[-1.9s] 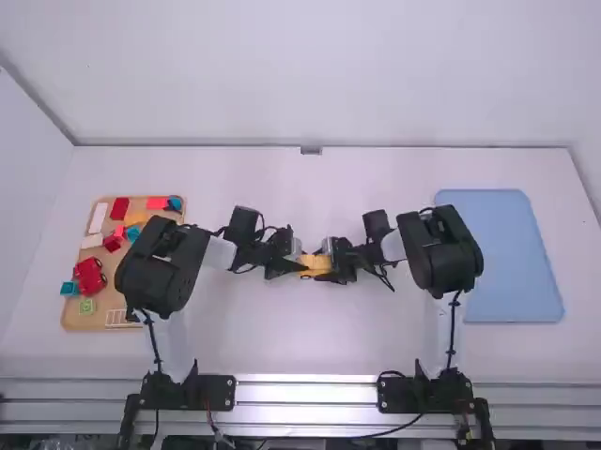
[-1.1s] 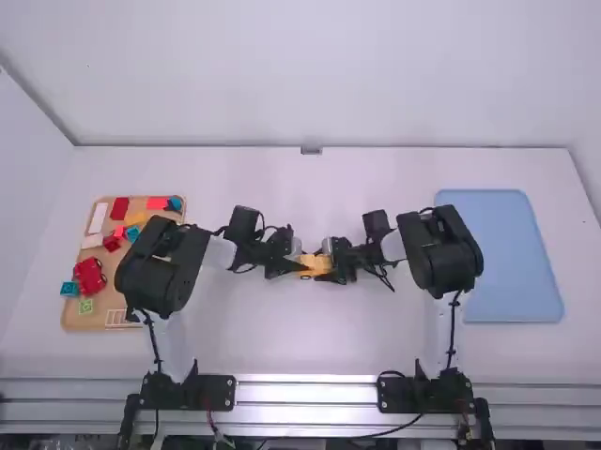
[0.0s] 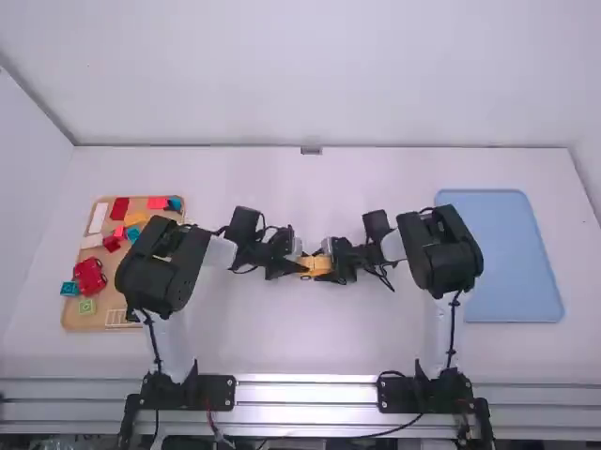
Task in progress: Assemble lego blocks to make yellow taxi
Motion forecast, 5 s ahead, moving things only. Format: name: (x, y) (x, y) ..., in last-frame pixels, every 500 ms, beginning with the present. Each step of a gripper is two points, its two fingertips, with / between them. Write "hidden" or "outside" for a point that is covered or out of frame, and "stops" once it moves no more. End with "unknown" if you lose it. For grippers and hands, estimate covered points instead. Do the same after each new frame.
yellow wheeled car base: (314, 266) (314, 266) (314, 266) (314, 266) (314, 266) (314, 266) (314, 263) (314, 254) stops
small yellow lego block: (305, 263) (305, 263) (305, 263) (305, 263) (305, 263) (305, 263) (305, 261) (305, 251) stops
robot's left gripper: (308, 259)/(309, 269) (308, 256)/(309, 266) (308, 247)/(309, 269) (306, 249)/(306, 249) (309, 262)/(309, 262) (310, 264)/(310, 264) (302, 238)/(304, 248) (267, 191)/(288, 219) (251, 191)/(279, 212) (216, 195)/(251, 202) (174, 203)/(214, 199)
robot's right gripper: (315, 277)/(313, 256) (315, 277)/(313, 255) (314, 277)/(313, 256) (314, 277)/(313, 256) (314, 277)/(313, 255) (314, 277)/(313, 255) (314, 274)/(313, 252) (314, 265)/(314, 244) (316, 271)/(317, 239) (342, 248)/(351, 214) (341, 240)/(351, 206)

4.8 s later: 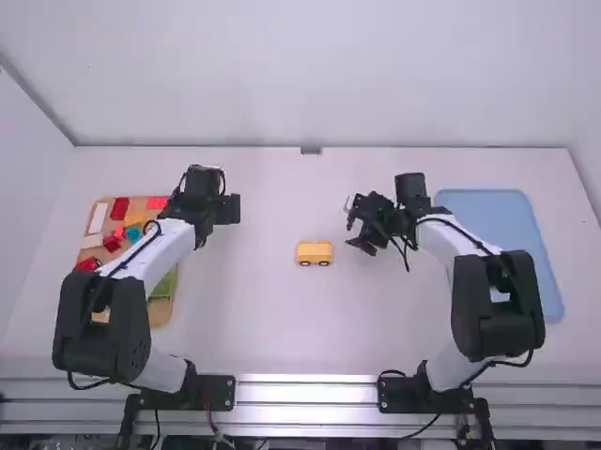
yellow lego roof block: (135, 218) (135, 218) (135, 218) (135, 218) (135, 218) hidden hidden (138, 218) (153, 219) (177, 219) (202, 219)
robot's left gripper: (195, 202)/(233, 203) (121, 194)/(162, 179) (95, 202)/(134, 186) (98, 214)/(135, 209) (114, 208)/(134, 221) (123, 211)/(133, 223) (131, 218)/(138, 229) (137, 217)/(145, 228) (142, 217)/(147, 225) (140, 209)/(146, 214) (175, 207)/(180, 216)
robot's right gripper: (346, 240)/(357, 207) (335, 240)/(343, 205) (334, 238)/(342, 203) (333, 239)/(342, 203) (331, 233)/(342, 198) (330, 231)/(342, 196) (325, 227)/(339, 193) stops

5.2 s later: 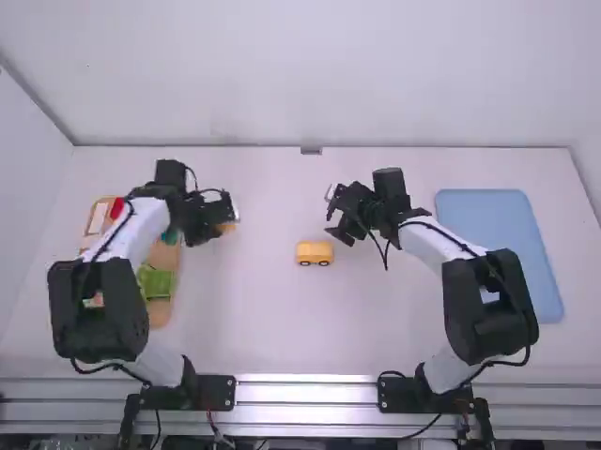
yellow lego roof block: (225, 227) (252, 238) (279, 249) (277, 251) (276, 252) (275, 253) (276, 254) (277, 255) (276, 255) (277, 251) (284, 250)
robot's left gripper: (213, 222)/(215, 232) (260, 247)/(259, 257) (273, 245)/(273, 255) (271, 242)/(272, 267) (263, 233)/(267, 265) (271, 241)/(273, 270) (274, 248)/(275, 267) (275, 251)/(275, 263) (275, 251)/(276, 261) (275, 246)/(275, 255) (284, 248)/(283, 258)
robot's right gripper: (326, 227)/(340, 194) (326, 230)/(340, 197) (327, 229)/(340, 196) (327, 229)/(340, 196) (326, 229)/(340, 196) (326, 228)/(340, 195) (321, 230)/(333, 196) (318, 232)/(329, 198) (320, 241)/(331, 207) (330, 264)/(336, 228) (331, 271)/(336, 237)

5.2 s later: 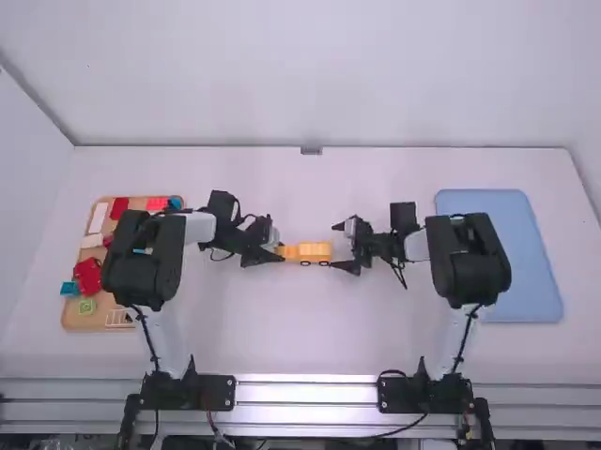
yellow lego roof block: (287, 251) (288, 244) (289, 240) (291, 241) (297, 238) (307, 239) (312, 245) stops
robot's left gripper: (285, 248)/(284, 258) (285, 236)/(285, 247) (287, 236)/(286, 246) (289, 237)/(289, 247) (293, 232)/(293, 242) (308, 237)/(309, 247) (309, 237)/(309, 247) (308, 244)/(309, 254) (309, 240)/(310, 250) (311, 243)/(311, 253) (316, 243)/(316, 254)
robot's right gripper: (329, 263)/(332, 229) (313, 267)/(312, 234) (314, 265)/(315, 234) (317, 269)/(317, 239) (315, 263)/(316, 241) stops

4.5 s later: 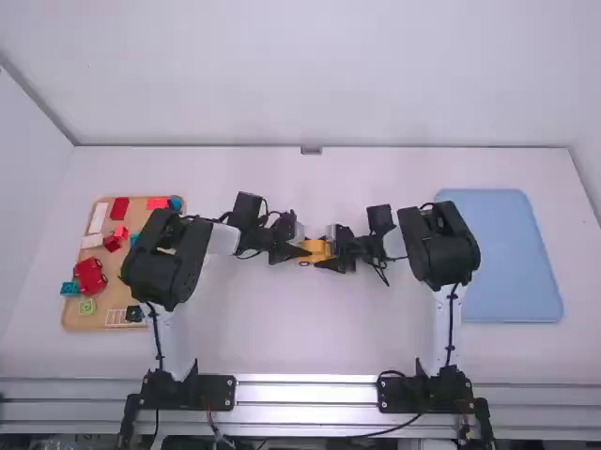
yellow wheeled car base: (313, 253) (312, 253) (312, 254) (312, 254) (334, 234) (390, 218) (465, 223) (481, 247) stops
small yellow lego block: (304, 250) (304, 251) (304, 251) (303, 251) (326, 230) (384, 213) (461, 216) (481, 236) stops
yellow lego roof block: (314, 247) (313, 247) (313, 247) (313, 247) (334, 227) (392, 212) (468, 219) (486, 242) stops
robot's left gripper: (311, 243)/(311, 253) (316, 244)/(316, 254) (316, 243)/(317, 253) (309, 242)/(309, 260) (267, 210)/(275, 242) (252, 203)/(263, 235) (246, 196)/(260, 227) (243, 192)/(260, 221) (214, 185)/(242, 204) (183, 164)/(221, 187) (178, 175)/(211, 186)
robot's right gripper: (315, 262)/(315, 243) (318, 261)/(319, 241) (318, 261)/(319, 241) (314, 263)/(314, 244) (314, 258)/(314, 238) (377, 227)/(389, 212) (484, 220)/(509, 216) (473, 240)/(505, 244) (469, 233)/(507, 241) (435, 192)/(479, 185) (420, 192)/(454, 188)

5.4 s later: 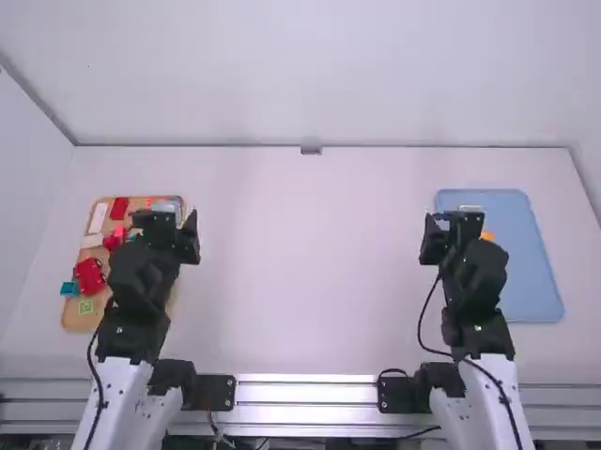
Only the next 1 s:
robot's left gripper: (174, 207)/(194, 209) (187, 243)/(193, 243) (196, 259)/(196, 259)
robot's right gripper: (429, 211)/(449, 211) (429, 247)/(434, 247) (426, 261)/(426, 261)

